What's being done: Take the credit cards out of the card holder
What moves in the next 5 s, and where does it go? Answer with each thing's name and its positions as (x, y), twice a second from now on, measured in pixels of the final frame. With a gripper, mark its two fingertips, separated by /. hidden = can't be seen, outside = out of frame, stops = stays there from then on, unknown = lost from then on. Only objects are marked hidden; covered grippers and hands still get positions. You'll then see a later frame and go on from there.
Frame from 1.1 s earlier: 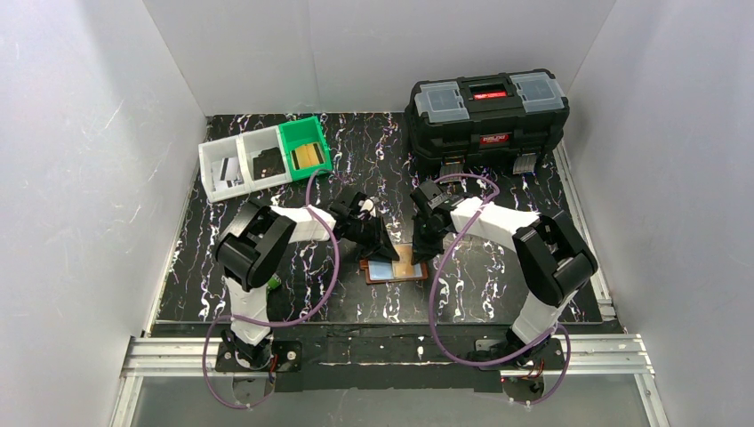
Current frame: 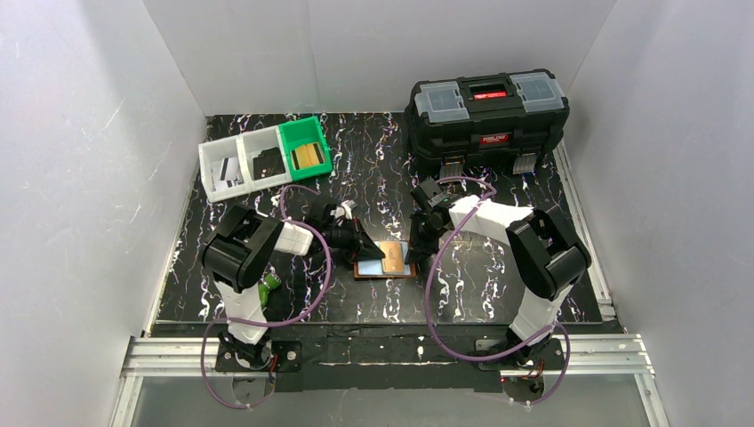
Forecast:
orange credit card: (392, 258) (392, 258) (392, 258) (392, 258) (392, 258) (390, 258) (381, 255) (371, 249) (374, 223) (378, 201) (378, 197)
robot's left gripper: (384, 256)/(385, 255) (382, 255)/(383, 254) (382, 255)/(382, 254) (381, 258)/(382, 256) (384, 259)/(386, 257) (380, 257)/(381, 256) (373, 256)/(373, 255) (364, 247)/(365, 246) (365, 224)/(366, 224) (372, 196)/(372, 195) (372, 196)/(372, 195)
robot's right gripper: (407, 262)/(408, 262) (407, 262)/(408, 262) (407, 262)/(408, 262) (407, 262)/(408, 262) (407, 262)/(407, 262) (407, 262)/(407, 262) (407, 262)/(407, 262) (407, 260)/(412, 261) (392, 219)/(414, 230) (387, 204)/(392, 213) (386, 203)/(386, 203)

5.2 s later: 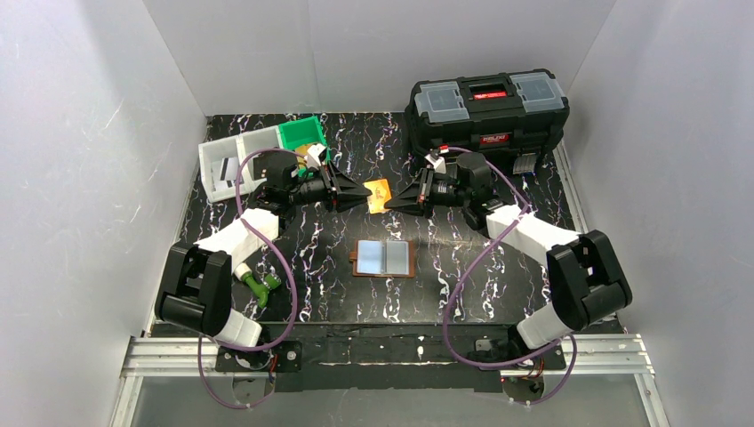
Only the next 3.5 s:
orange credit card: (378, 196) (371, 196) (364, 183) (331, 167) (310, 156) hidden hidden hidden
robot's left gripper: (371, 198)/(372, 193) (372, 195)/(372, 194) (363, 182)/(363, 181) (321, 165)/(322, 165) (303, 147)/(304, 147) (296, 147)/(308, 148) (304, 148)/(323, 148) (339, 208)/(360, 211)
robot's right gripper: (385, 205)/(385, 205) (378, 204)/(378, 204) (383, 206)/(398, 222) (409, 216)/(433, 227) (421, 224)/(448, 234) (424, 227)/(452, 237) (425, 233)/(454, 242) (431, 226)/(459, 238)

